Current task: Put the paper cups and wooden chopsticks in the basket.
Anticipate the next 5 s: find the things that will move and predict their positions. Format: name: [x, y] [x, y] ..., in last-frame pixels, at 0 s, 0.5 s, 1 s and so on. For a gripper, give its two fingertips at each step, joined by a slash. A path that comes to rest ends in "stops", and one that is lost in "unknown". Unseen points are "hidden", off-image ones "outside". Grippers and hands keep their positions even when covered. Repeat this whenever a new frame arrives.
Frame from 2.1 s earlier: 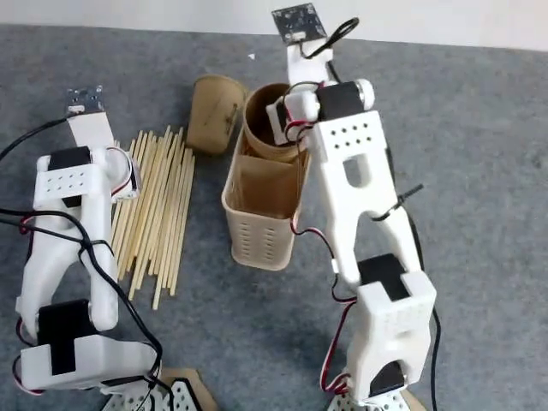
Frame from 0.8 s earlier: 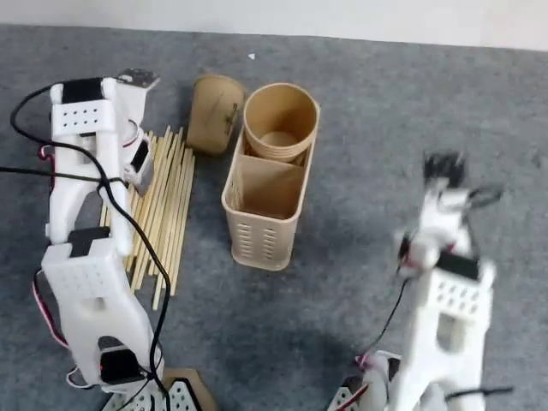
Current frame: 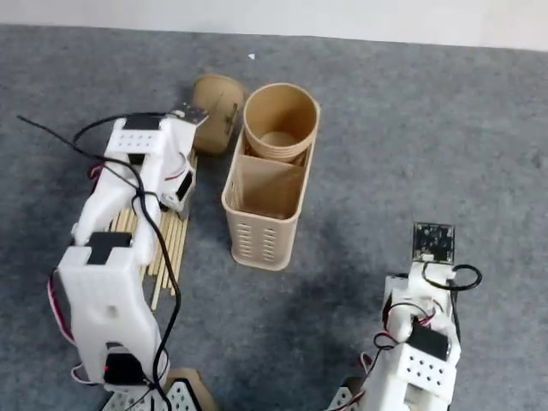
brown paper cup: [215, 115] [227, 116] [225, 116] stops
wooden chopstick: [182, 225] [189, 223] [189, 223] [189, 223] [188, 223] [184, 223] [176, 224] [169, 186] [175, 114] [199, 149] [224, 184]
left gripper: [150, 204]/[185, 218] [173, 205]/[185, 212] [171, 207]/[186, 214] [169, 209]/[187, 216] [167, 210]/[189, 218] [170, 214]/[190, 221] [171, 213]/[185, 219] [168, 175]/[176, 178] [171, 107]/[181, 109] [193, 104]/[212, 109] [215, 101]/[242, 108]

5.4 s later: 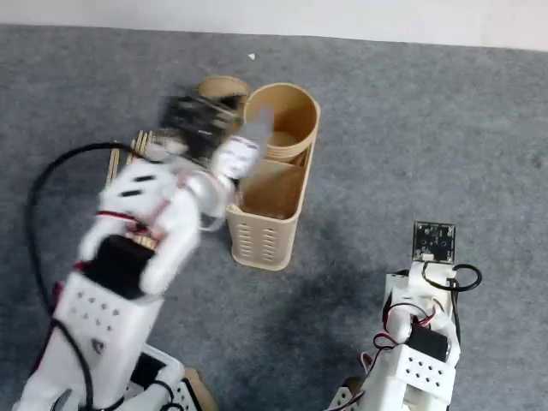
wooden chopstick: [105, 210] [105, 210] [105, 210] [113, 174] [121, 138] [129, 103] [228, 71] [285, 75] [287, 102] [268, 143] [249, 184]
wooden chopstick: [110, 212] [110, 212] [110, 212] [117, 176] [125, 140] [133, 104] [232, 72] [288, 77] [298, 103] [297, 139] [296, 175]
wooden chopstick: [118, 215] [118, 215] [118, 215] [124, 179] [130, 142] [135, 106] [233, 76] [288, 82] [281, 116] [247, 169] [212, 222]
left gripper: [233, 99]/[267, 108] [163, 154]/[192, 159] [93, 209]/[116, 211] [102, 180]/[122, 182] [112, 151]/[127, 154] [122, 122]/[133, 125] [218, 94]/[229, 98] [277, 89]/[287, 95] [259, 106]/[272, 111] [180, 139]/[197, 144] [100, 172]/[123, 177]

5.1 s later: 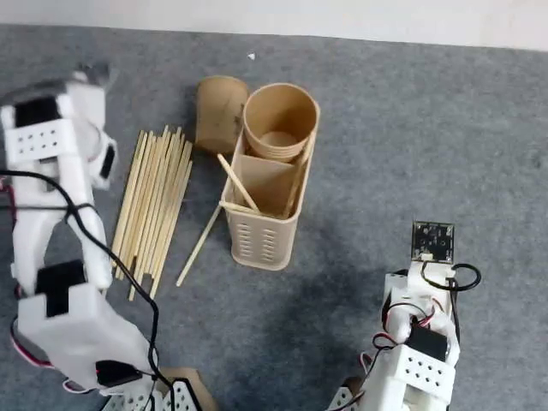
wooden chopstick: [245, 192] [245, 192] [245, 192] [245, 192] [245, 192] [245, 192] hidden [253, 173] stops
wooden chopstick: [125, 205] [125, 205] [122, 208] [98, 181] [152, 120] [215, 139] [265, 128] [282, 163] [287, 183] stops
left gripper: [84, 178]/[108, 183] [104, 207]/[128, 212] [117, 207]/[127, 212] [102, 161]/[109, 164] [150, 113]/[159, 117] [218, 124]/[228, 129] [272, 107]/[282, 112] [242, 104]/[273, 116] [159, 139]/[192, 150] [96, 175]/[120, 180] [95, 179]/[120, 186]

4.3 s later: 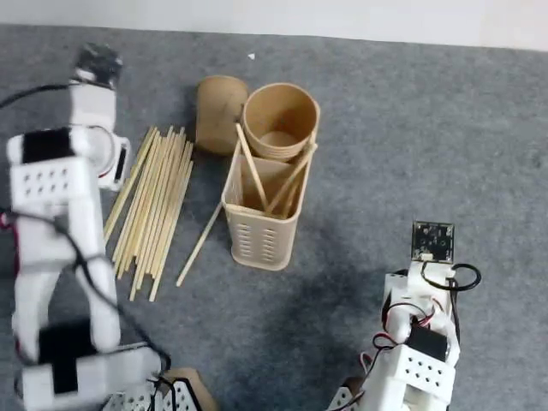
wooden chopstick: [253, 212] [253, 212] [253, 212] [253, 212] [253, 212] [253, 212] [253, 212] [253, 212] [253, 212] [253, 212] [264, 215]
few wooden chopsticks: [125, 196] [125, 196] [125, 196] [125, 196] [126, 196] [123, 188] [116, 155] [185, 115] [239, 114] [289, 122] [286, 182]
left gripper: [96, 173]/[121, 178] [95, 178]/[120, 184] [95, 182]/[119, 190] [94, 187]/[118, 196] [109, 193]/[130, 204] [117, 186]/[128, 193] [110, 153]/[121, 159] [174, 118]/[186, 126] [225, 123]/[239, 130] [274, 139]/[289, 144] [183, 141]/[215, 150]

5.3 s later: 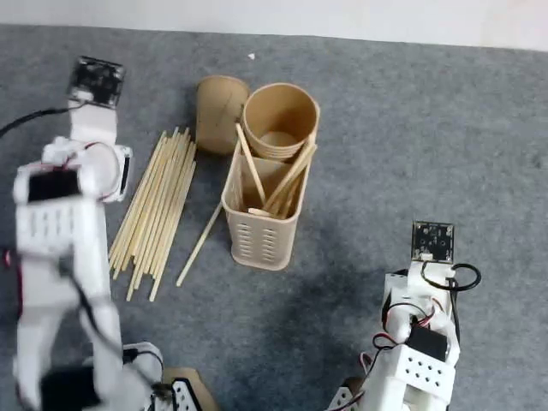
few wooden chopsticks: [138, 200] [138, 200] [134, 197] [131, 193] [131, 193] [131, 193] [131, 191] [110, 158] [147, 126] [218, 86] [266, 96]
wooden chopstick: [143, 205] [143, 205] [137, 205] [131, 204] [131, 204] [131, 204] [130, 200] [108, 170] [143, 142] [161, 278] hidden
left gripper: [98, 167]/[127, 173] [116, 203]/[144, 215] [114, 194]/[134, 203] [113, 185]/[123, 191] [101, 169]/[121, 178] [113, 186]/[140, 199] [126, 188]/[137, 195] [105, 157]/[116, 163] [140, 132]/[151, 136] [205, 106]/[219, 112] [257, 108]/[271, 112]

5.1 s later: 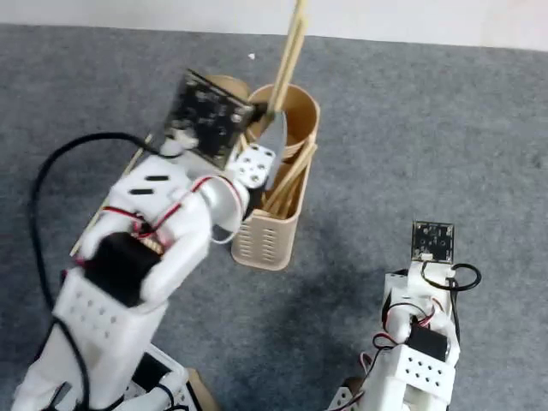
stack of paper cups: [281, 122] [281, 122] [281, 122] [282, 122] [285, 119] [287, 116] stops
beige plastic basket: [268, 188] [268, 188] [268, 188] [268, 187] [270, 183] [270, 179] stops
wooden chopstick: [264, 215] [264, 215] [264, 215] [263, 213] [261, 208] [260, 204] [260, 201] [257, 200] stops
wooden chopstick: [253, 171] [253, 171] [253, 171] [254, 170] [255, 165] [256, 161] stops
wooden chopstick: [287, 183] [288, 184] [288, 185] [289, 184] [289, 179] [288, 175] stops
few wooden chopsticks: [286, 182] [286, 182] [286, 182] [286, 181] [288, 177] [288, 174] stops
few wooden chopsticks: [276, 98] [281, 132] [287, 165] [290, 177] [291, 174] [290, 170] stops
left gripper: [267, 108]/[282, 112] [210, 140]/[230, 147] [153, 171]/[179, 181] [155, 232]/[177, 247] [165, 247]/[184, 261] [169, 246]/[187, 260] [171, 245]/[188, 259] [120, 191]/[142, 199] [115, 189]/[139, 199] [130, 195]/[152, 205] [137, 197]/[151, 204]

